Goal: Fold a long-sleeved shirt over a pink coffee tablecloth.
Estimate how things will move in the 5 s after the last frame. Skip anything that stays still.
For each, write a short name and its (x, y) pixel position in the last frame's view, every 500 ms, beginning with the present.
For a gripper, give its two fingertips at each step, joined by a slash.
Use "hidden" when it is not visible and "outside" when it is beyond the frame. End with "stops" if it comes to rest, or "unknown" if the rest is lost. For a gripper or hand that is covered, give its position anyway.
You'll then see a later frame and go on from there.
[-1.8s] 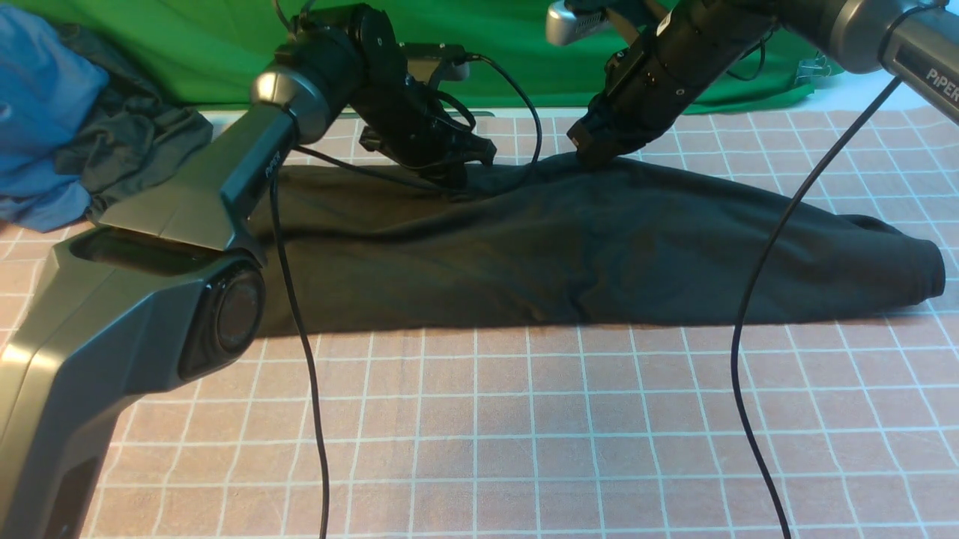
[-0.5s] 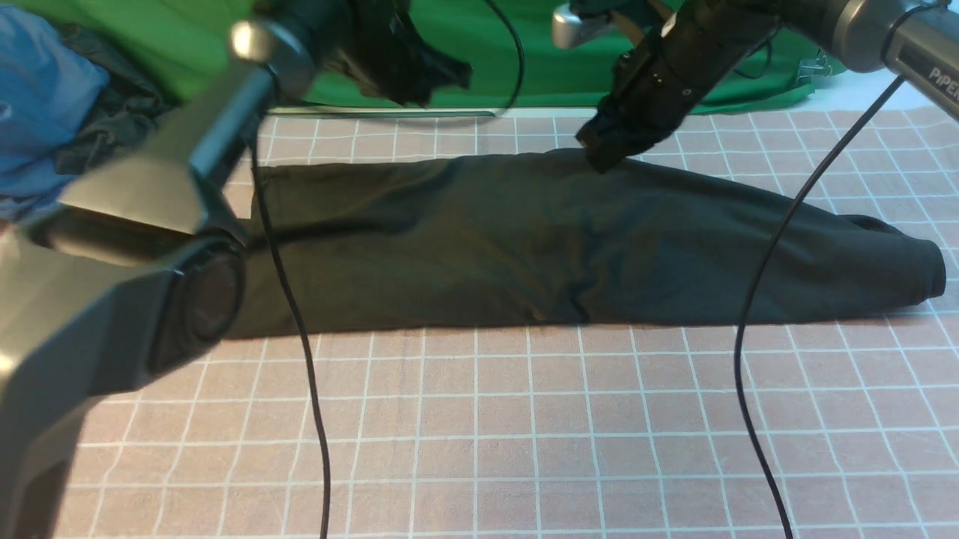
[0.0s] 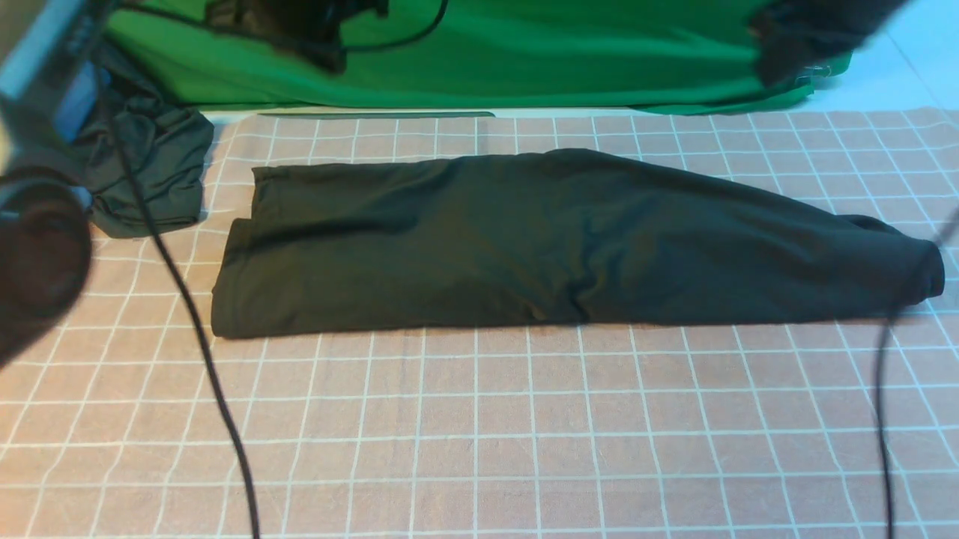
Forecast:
robot's left gripper: (333, 67)/(334, 67) (270, 172)/(271, 172) (250, 150)/(285, 153) (267, 170)/(284, 172) (270, 129)/(275, 130) (264, 112)/(272, 114) (289, 127)/(294, 126) (310, 239)/(312, 238) (305, 233)/(307, 232) (288, 191)/(290, 190) (288, 190)/(290, 189)
robot's right gripper: (770, 72)/(773, 71) (835, 151)/(838, 150) (829, 143)/(833, 142) (825, 132)/(829, 131) (824, 131)/(828, 130) (823, 130)/(827, 129) (882, 119)/(886, 118) (865, 226)/(869, 226) (890, 290)/(893, 289) (914, 178)/(919, 178) (870, 259)/(908, 257)

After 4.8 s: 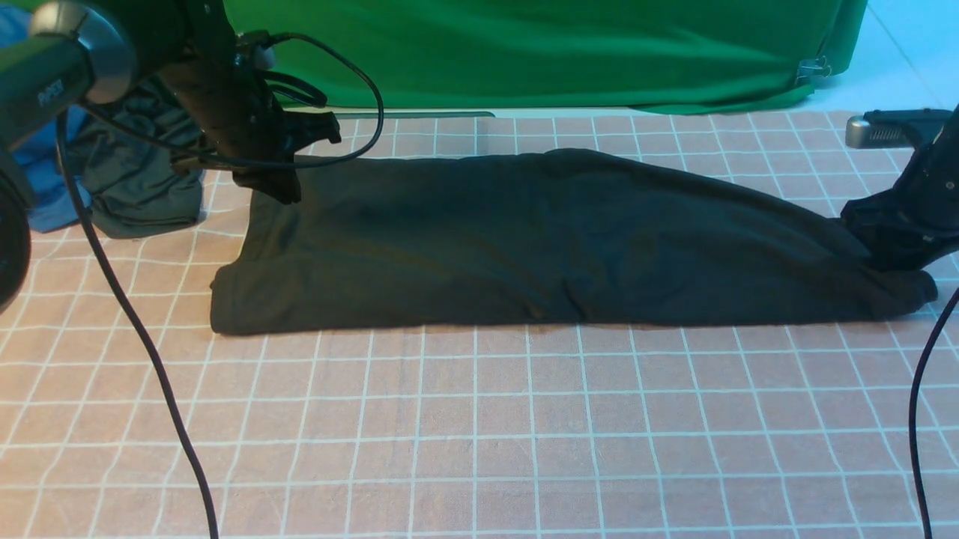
robot's left gripper: (287, 189)/(289, 189) (291, 190)/(292, 190) (294, 193)/(295, 192) (294, 193)/(296, 193) (295, 193)/(296, 193) (296, 193)/(297, 193) (303, 191)/(304, 191) (297, 165)/(298, 164) (244, 83)/(246, 83) (193, 154)/(195, 154) (186, 245)/(187, 244)
robot's right gripper: (877, 265)/(903, 264) (855, 252)/(891, 249) (842, 252)/(872, 249) (877, 203)/(883, 202) (880, 181)/(887, 181) (914, 164)/(939, 158) (820, 234)/(823, 234) (936, 246)/(940, 245) (905, 210)/outside (860, 255)/(919, 263) (858, 254)/(929, 260)

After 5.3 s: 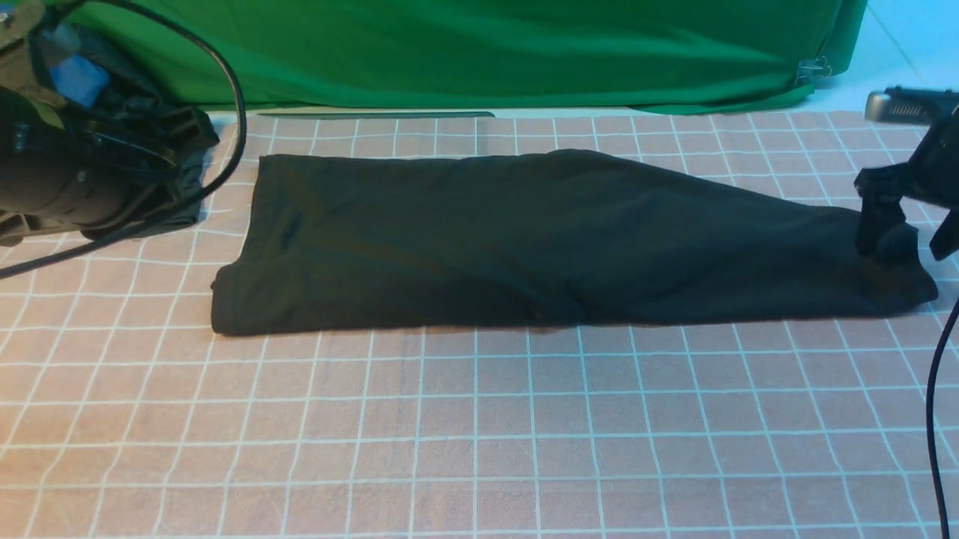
dark long-sleeved shirt: (545, 244) (543, 245) (541, 247) (539, 248) (538, 249) (536, 250) (534, 250) (528, 292) (520, 357) (515, 373) (515, 373)
robot's left gripper: (160, 195)/(174, 189) (186, 260)/(251, 228) (193, 288)/(257, 268) (242, 279)/(274, 269) (221, 273)/(233, 271) (216, 262)/(228, 259) (219, 261)/(231, 258) (193, 272)/(206, 269) (135, 379)/(149, 374) (120, 412)/(160, 400) (85, 348)/(166, 318)
robot's right gripper: (865, 244)/(936, 249) (869, 212)/(940, 217) (850, 213)/(916, 215) (849, 213)/(913, 215) (858, 238)/(924, 240) (863, 273)/(934, 272) (866, 293)/(899, 291) (920, 279)/(929, 278) outside (946, 395)/outside (920, 382)/outside

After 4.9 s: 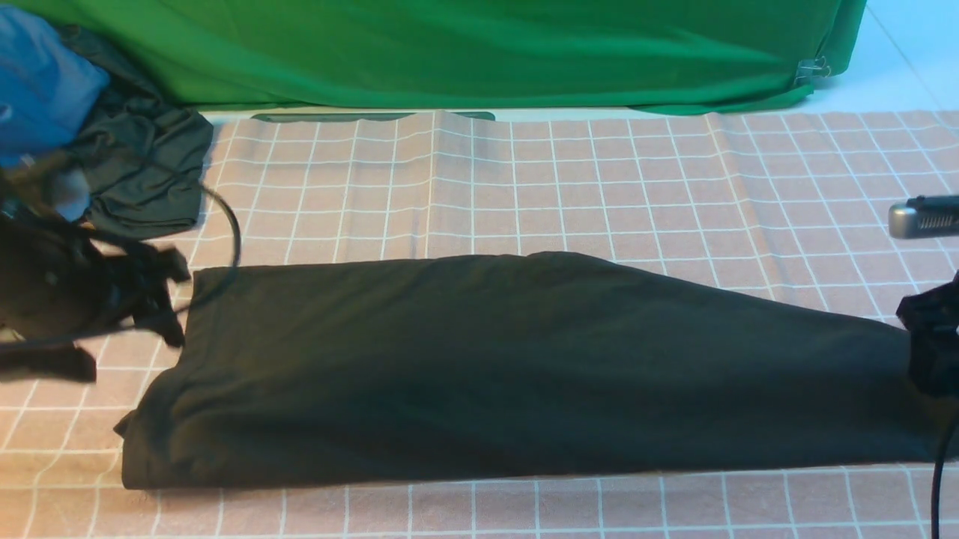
dark long-sleeved shirt: (515, 373) (515, 373) (507, 365) (433, 358) (391, 360) (367, 365) (355, 369) (351, 374) stops
robot's left gripper: (86, 362)/(167, 335) (74, 273)/(137, 241) (65, 289)/(114, 268) (64, 290)/(114, 269) (63, 289)/(113, 269) (62, 289)/(112, 269) (62, 289)/(112, 269) (56, 289)/(107, 270) (172, 276)/(185, 269) (337, 317)/(339, 317) (285, 454)/(287, 454)
robot's right gripper: (924, 374)/outside (917, 405)/(948, 404) (920, 313)/(932, 312) (655, 115)/(666, 116) (407, 180)/(420, 183) (257, 256)/(270, 259) (216, 286)/(230, 289) (192, 296)/(252, 307) (467, 146)/(471, 145) (683, 119)/(687, 117) (681, 128)/(685, 126)

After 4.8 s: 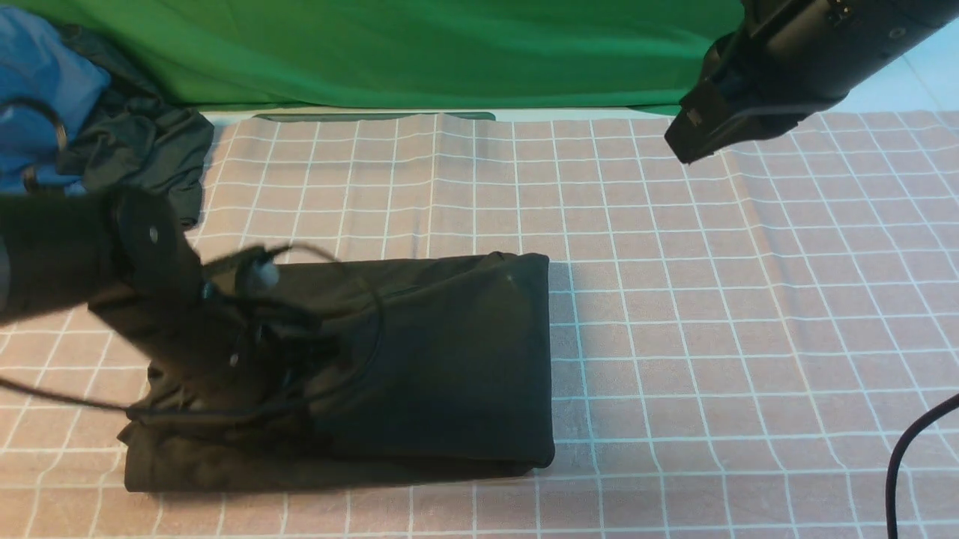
robot's left gripper: (306, 420)/(308, 420) (264, 401)/(266, 401) (169, 433)/(171, 432) (139, 405)/(141, 404) (215, 334)/(216, 333) (209, 378)/(210, 377) (73, 226)/(75, 225) (3, 251)/(5, 250) outside outside outside
robot's right gripper: (683, 133)/(687, 130) (674, 116)/(678, 114) (674, 116)/(678, 114) (674, 116)/(678, 114) (669, 104)/(674, 101) (681, 88)/(686, 86) outside outside outside outside outside

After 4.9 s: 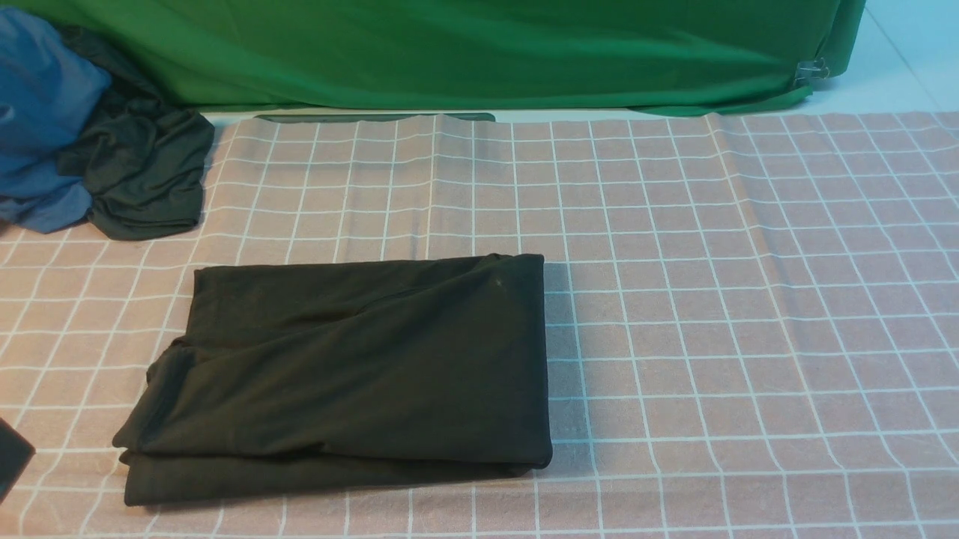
robot's left gripper: outside outside (55, 475)/(57, 474) (45, 458)/(47, 458) stops

